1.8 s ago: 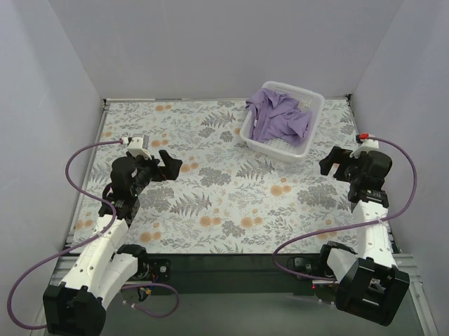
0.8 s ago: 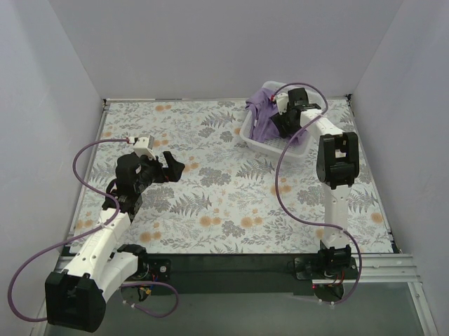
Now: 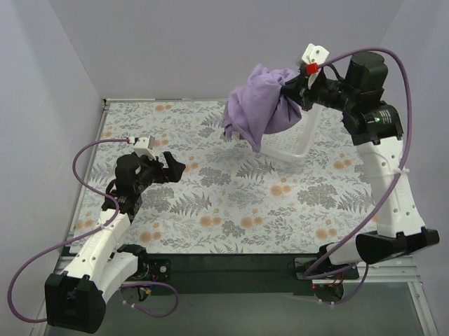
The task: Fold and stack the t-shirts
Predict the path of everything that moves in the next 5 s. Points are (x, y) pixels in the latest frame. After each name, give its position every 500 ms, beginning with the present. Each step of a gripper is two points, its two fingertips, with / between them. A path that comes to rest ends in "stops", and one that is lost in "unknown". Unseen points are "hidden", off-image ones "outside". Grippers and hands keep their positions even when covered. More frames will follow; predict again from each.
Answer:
purple t-shirt: (262, 106) (269, 159) (244, 197) (239, 210) stops
white plastic basket: (283, 122) (283, 122) (283, 122) (283, 122) (284, 122) (303, 128) (323, 136) (329, 135) (332, 132) (341, 126) (344, 124)
robot's right gripper: (278, 86)/(278, 86) (261, 136)/(261, 136) (256, 152)/(262, 130) (260, 146)/(273, 130) (258, 152)/(264, 144) (298, 161)/(308, 151) (287, 146)/(304, 134) (279, 130)/(299, 130) (295, 145)/(299, 145) (309, 141)/(312, 141) (301, 136)/(321, 127)

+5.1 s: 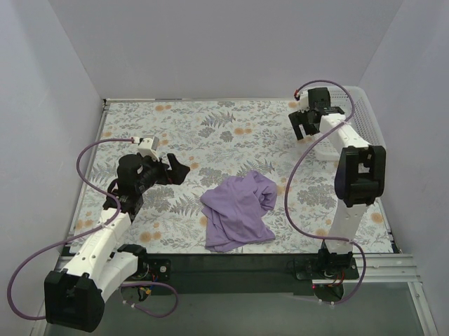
purple t-shirt: (239, 211) (239, 211) (239, 211) (239, 211) (239, 211) (239, 211) (239, 211) (237, 200) (229, 188) (226, 187) (221, 188)
robot's left gripper: (169, 165)/(190, 168) (214, 192)/(225, 196) (221, 196)/(234, 197) (227, 193)/(228, 193) (222, 183)/(236, 184) (227, 198)/(229, 199) (223, 194)/(237, 194) (230, 183)/(232, 183) (218, 159)/(220, 159) (215, 167)/(217, 168) (203, 166)/(204, 166)
robot's right gripper: (301, 135)/(321, 127) (273, 172)/(282, 151) (277, 198)/(284, 180) (277, 198)/(284, 180) (276, 205)/(281, 186) (276, 205)/(281, 186) (276, 205)/(281, 186) (277, 205)/(281, 187) (262, 188)/(266, 171) (243, 185)/(246, 177) (255, 199)/(255, 183)

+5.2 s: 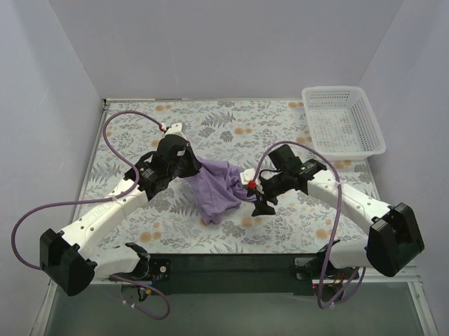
purple t-shirt: (218, 188) (216, 188) (214, 189) (218, 184) (228, 174) (228, 176) (228, 175) (226, 151) (239, 168) (228, 191) (215, 214)
robot's left gripper: (199, 164)/(201, 164) (190, 171)/(205, 168) (184, 194)/(197, 191) (185, 194)/(196, 191) (200, 165)/(211, 170) (224, 166)/(236, 170) (223, 158)/(225, 158) (196, 104)/(198, 105) (197, 79)/(198, 81) (179, 114)/(181, 115) (159, 162)/(161, 161)
robot's right gripper: (251, 215)/(247, 196) (238, 215)/(234, 199) (226, 212)/(223, 200) (222, 175)/(222, 175) (226, 137)/(226, 137) (229, 140)/(229, 140) (234, 138)/(234, 138) (237, 103)/(237, 103) (274, 74)/(274, 74) (235, 101)/(235, 101) (237, 172)/(242, 158)

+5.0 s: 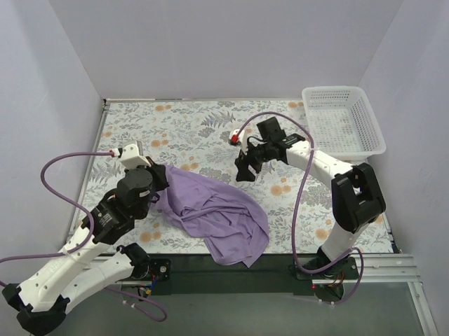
purple t-shirt: (215, 213) (214, 214) (213, 214) (210, 203) (206, 193) (205, 193) (204, 194) (204, 194) (207, 191) (214, 184) (227, 170)
robot's left gripper: (162, 165)/(164, 165) (167, 189)/(168, 188) (161, 197)/(162, 196) (163, 202)/(164, 201) (153, 205)/(165, 194) (176, 163)/(195, 162) (201, 149)/(212, 156) (202, 154)/(208, 157) (201, 152)/(203, 153) (174, 138)/(175, 138) (148, 111)/(163, 107)
robot's right gripper: (235, 179)/(239, 165) (207, 207)/(205, 192) (200, 201)/(200, 201) (216, 125)/(216, 124) (238, 166)/(246, 150) (236, 212)/(240, 198) (230, 211)/(237, 200) (225, 206)/(234, 198) (235, 199)/(235, 199) (274, 155)/(274, 155) (278, 118)/(292, 105)

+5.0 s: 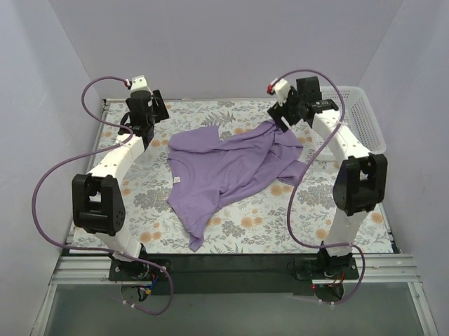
purple t-shirt: (228, 169) (228, 169) (228, 169) (228, 169) (232, 148) (237, 113) (223, 163) (226, 204) (234, 137) (235, 106) (234, 197)
robot's left gripper: (147, 112)/(163, 108) (166, 194)/(181, 182) (173, 220)/(186, 205) (190, 220)/(191, 219) (182, 176)/(183, 175) (133, 63)/(134, 61) (166, 178)/(167, 177) (187, 222)/(187, 221) (184, 52)/(185, 50) (178, 153)/(178, 152) (185, 235)/(186, 234)
robot's right gripper: (276, 125)/(289, 111) (284, 186)/(286, 170) (287, 184)/(293, 170) (288, 184)/(293, 170) (292, 165)/(292, 165) (332, 41)/(332, 41) (320, 185)/(320, 185) (314, 199)/(314, 199) (325, 73)/(325, 73) (321, 157)/(321, 157) (309, 214)/(309, 214)

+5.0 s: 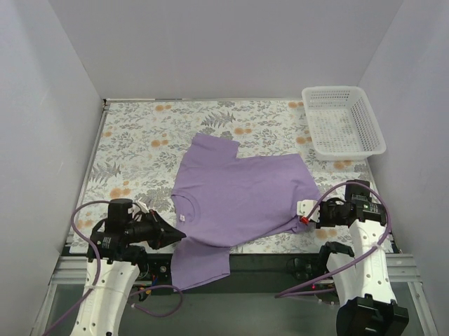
robot's left gripper: (185, 235)/(186, 234) (175, 234)/(183, 224) (176, 187)/(184, 178) (174, 170)/(184, 165) (172, 173)/(182, 169) (172, 175)/(182, 171) (171, 177)/(182, 173) (171, 180)/(182, 176) (169, 181)/(180, 176) (164, 180)/(176, 175) (164, 180)/(176, 175)
robot's right gripper: (309, 214)/(309, 214) (313, 211)/(314, 195) (303, 185)/(313, 175) (300, 181)/(311, 175) (269, 179)/(271, 176) (276, 192)/(283, 171) (264, 181)/(269, 172) (253, 198)/(253, 198) (263, 214)/(261, 201) (252, 193)/(253, 184) (260, 193)/(264, 185)

